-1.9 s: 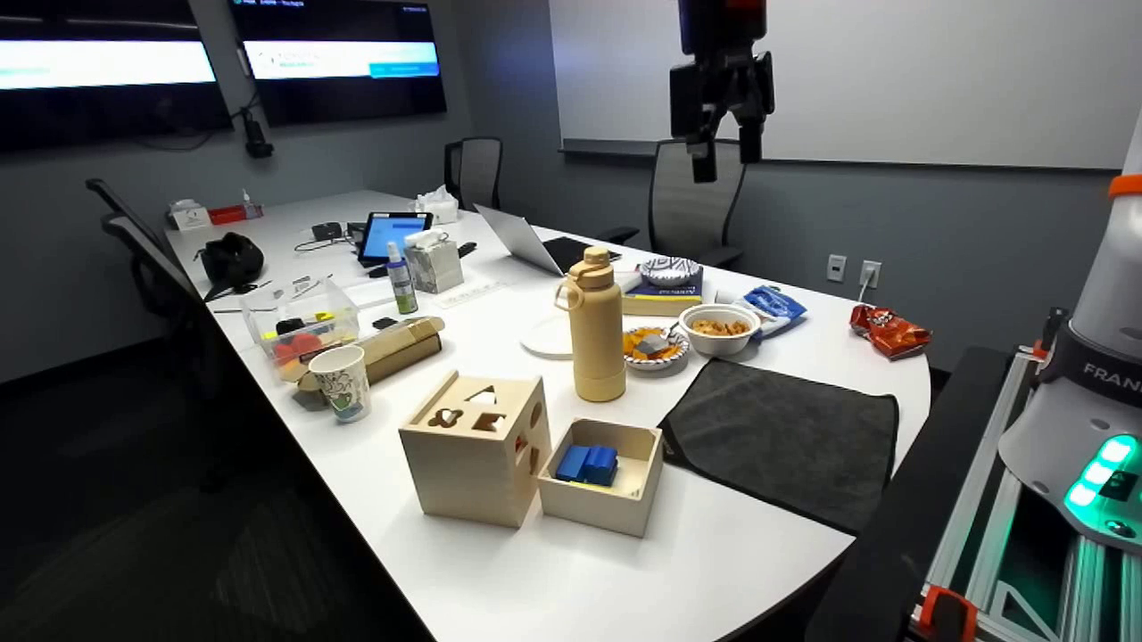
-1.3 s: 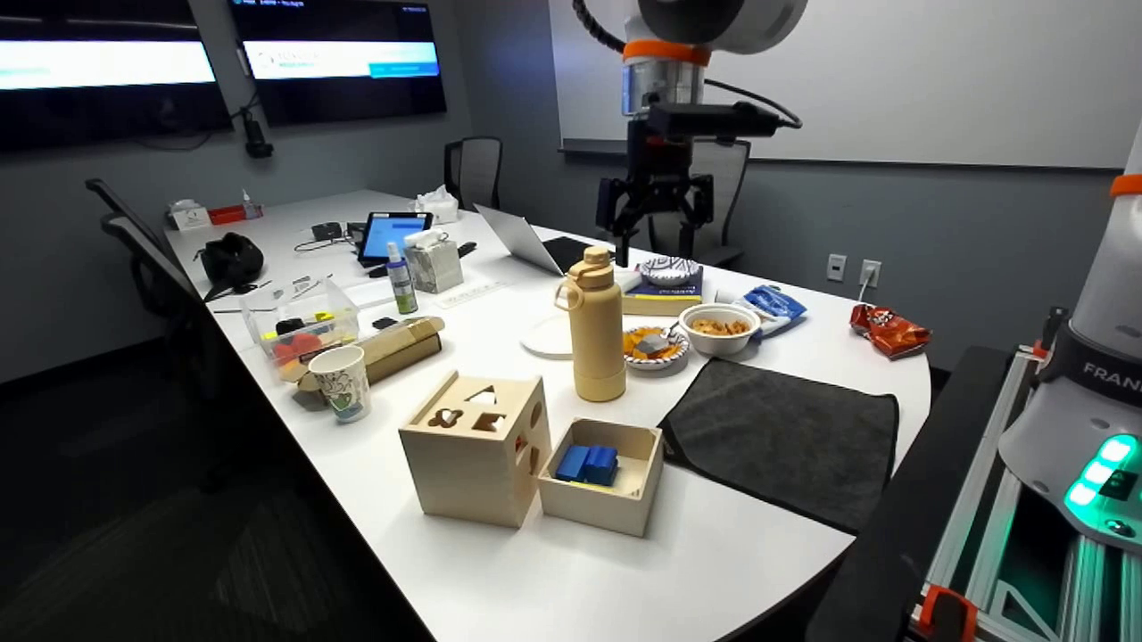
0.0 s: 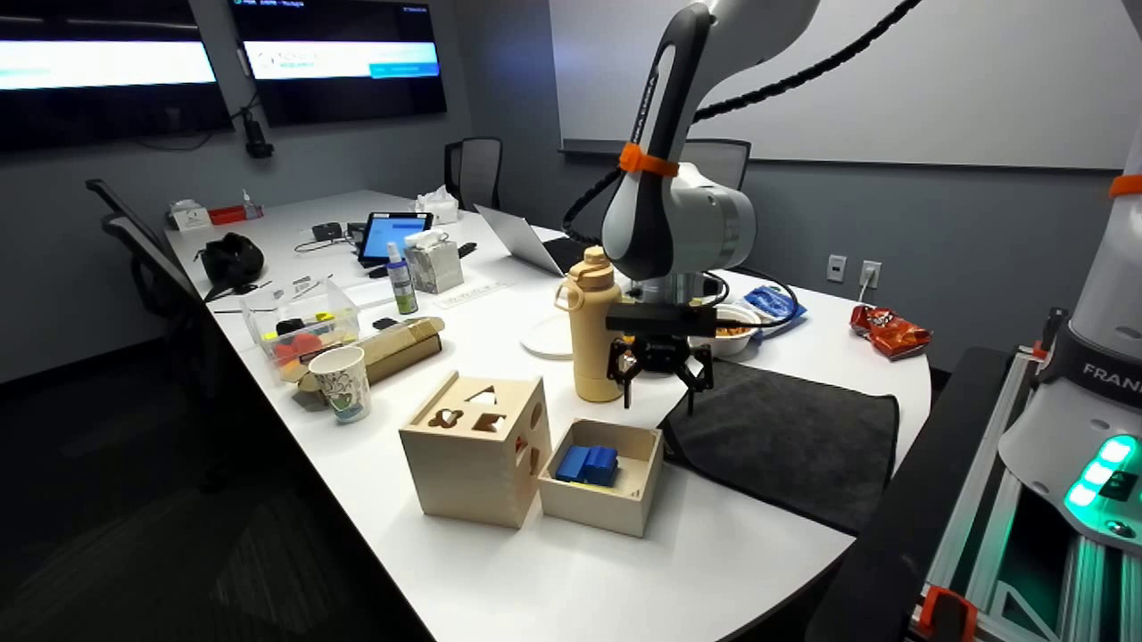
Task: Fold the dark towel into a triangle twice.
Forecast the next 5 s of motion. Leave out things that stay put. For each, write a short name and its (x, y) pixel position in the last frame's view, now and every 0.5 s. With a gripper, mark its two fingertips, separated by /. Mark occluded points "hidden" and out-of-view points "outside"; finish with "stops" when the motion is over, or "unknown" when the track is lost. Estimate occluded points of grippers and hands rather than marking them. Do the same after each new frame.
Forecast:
dark towel: (785, 440) (780, 441) (775, 442) (764, 440) (750, 438) (731, 434) (717, 431) (725, 429) (734, 428) (741, 426) (746, 426)
gripper: (688, 413)/(630, 407) (691, 435)/(635, 428) (672, 441)/(640, 437) (652, 437)/(649, 436) (640, 413)/(638, 413) (610, 383)/(608, 382) (640, 379)/(637, 378) (674, 386)/(671, 385) (706, 385)/(703, 384) (736, 377)/(734, 376) (753, 383)/(751, 382)

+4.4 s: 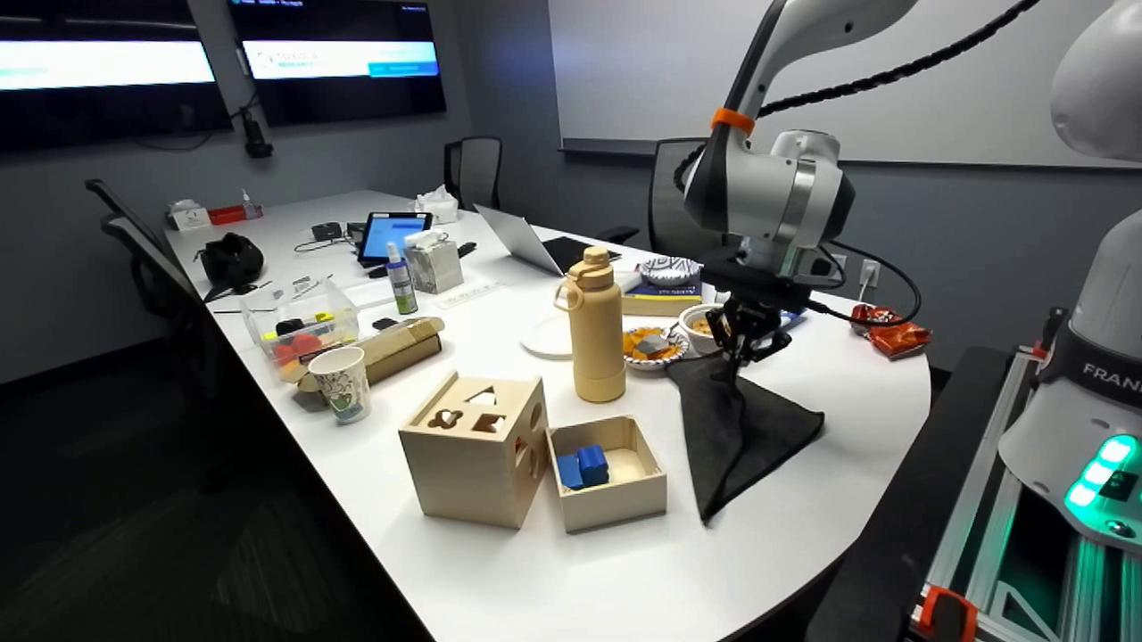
dark towel: (740, 426) (745, 426) (749, 426) (761, 422) (774, 418) stops
gripper: (732, 378)/(729, 377) (749, 380)/(747, 379) (772, 395)/(769, 394) (795, 401)/(793, 400) (809, 391)/(804, 388) (820, 388)/(816, 386) (814, 392)/(787, 382) (790, 405)/(731, 388) (782, 435)/(715, 420) (796, 448)/(727, 436) (802, 464)/(730, 451)

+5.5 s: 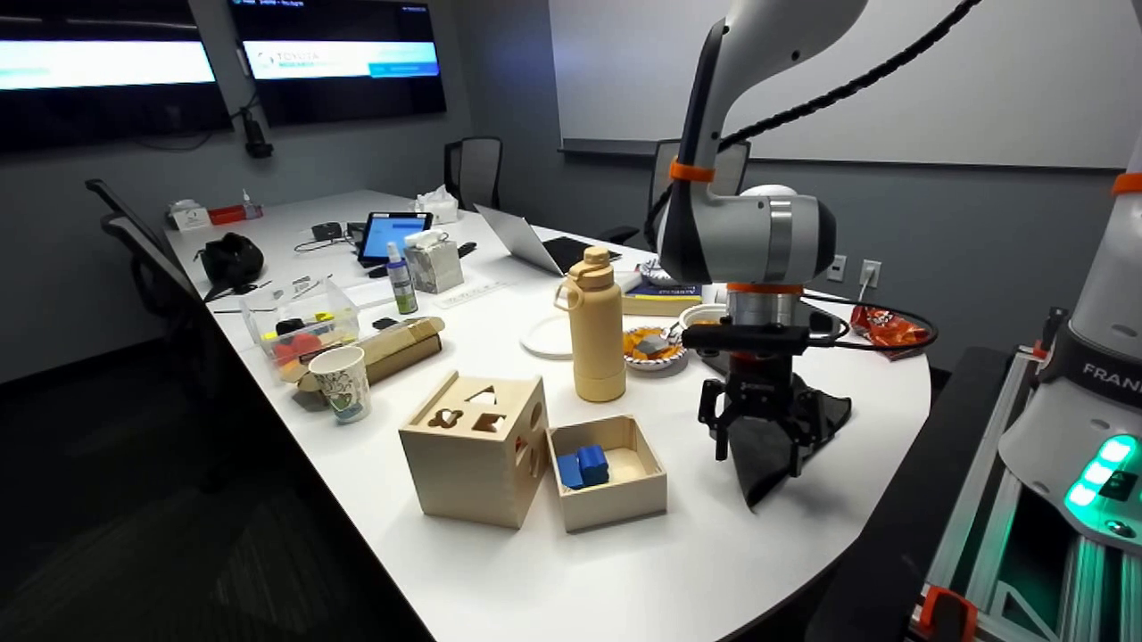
dark towel: (776, 417) (776, 417) (776, 417) (775, 416) (766, 424) (756, 437) (754, 436) (753, 434) (751, 432) (748, 423) (742, 417)
gripper: (794, 476)/(725, 462) (779, 490)/(728, 479) (761, 491)/(750, 488) (743, 477)/(741, 477) (722, 468)/(720, 467) (744, 473)/(742, 473) (758, 435)/(756, 435) (747, 403)/(745, 403) (740, 398)/(738, 398) (730, 393)/(729, 393) (721, 386)/(720, 386)

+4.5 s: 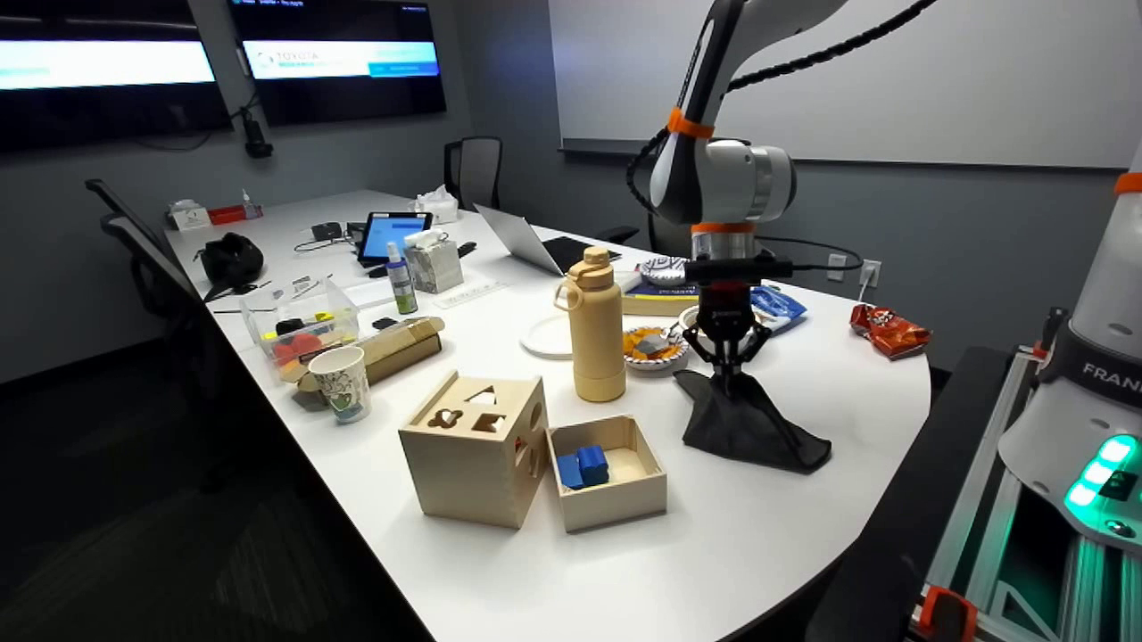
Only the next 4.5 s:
dark towel: (748, 423) (742, 417) (739, 414) stops
gripper: (730, 392)/(728, 392) (721, 386)/(720, 386) (720, 383)/(718, 383) (716, 379)/(715, 379) (726, 374)/(724, 374) (740, 372)/(716, 374) (745, 374)/(733, 375) (761, 366)/(718, 370) (762, 352)/(709, 355) (767, 329)/(709, 331)

